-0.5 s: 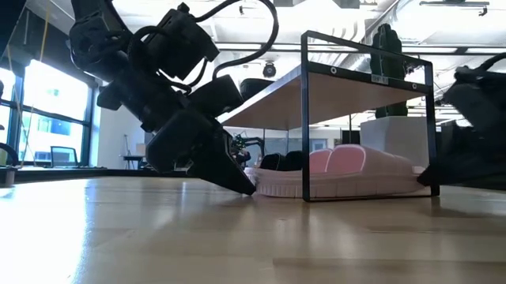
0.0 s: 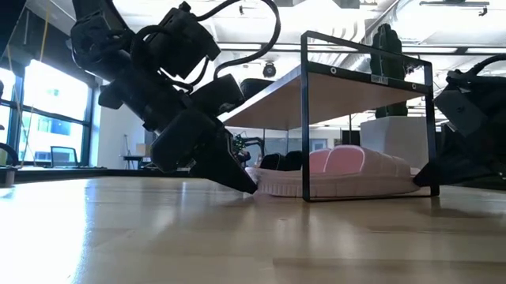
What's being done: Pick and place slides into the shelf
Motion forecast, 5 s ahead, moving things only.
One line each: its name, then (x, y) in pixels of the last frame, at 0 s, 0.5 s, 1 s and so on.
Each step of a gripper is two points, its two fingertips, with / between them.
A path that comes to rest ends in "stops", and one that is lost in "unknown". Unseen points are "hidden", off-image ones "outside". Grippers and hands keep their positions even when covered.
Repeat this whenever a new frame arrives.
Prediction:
robot's left gripper: (252, 173)/(252, 173) (253, 172)/(253, 172) (255, 169)/(255, 169) (257, 167)/(257, 167) (228, 168)/(228, 168) (221, 130)/(221, 130) (202, 57)/(202, 57) outside outside outside outside
robot's right gripper: (414, 180)/(414, 180) (447, 175)/(447, 175) (441, 170)/(441, 170) (441, 170)/(441, 170) (448, 175)/(448, 175) outside outside outside outside outside outside

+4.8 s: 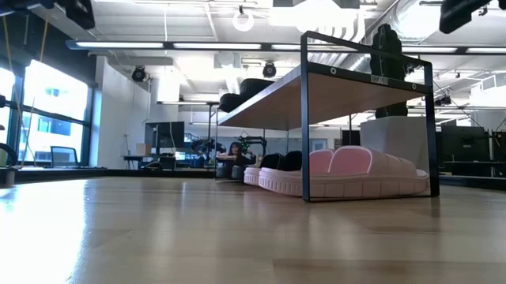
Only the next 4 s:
robot's left gripper: outside outside (109, 7)/(109, 7) (115, 37)/(115, 37) stops
robot's right gripper: outside outside outside (449, 23)/(449, 23) (439, 31)/(439, 31) stops

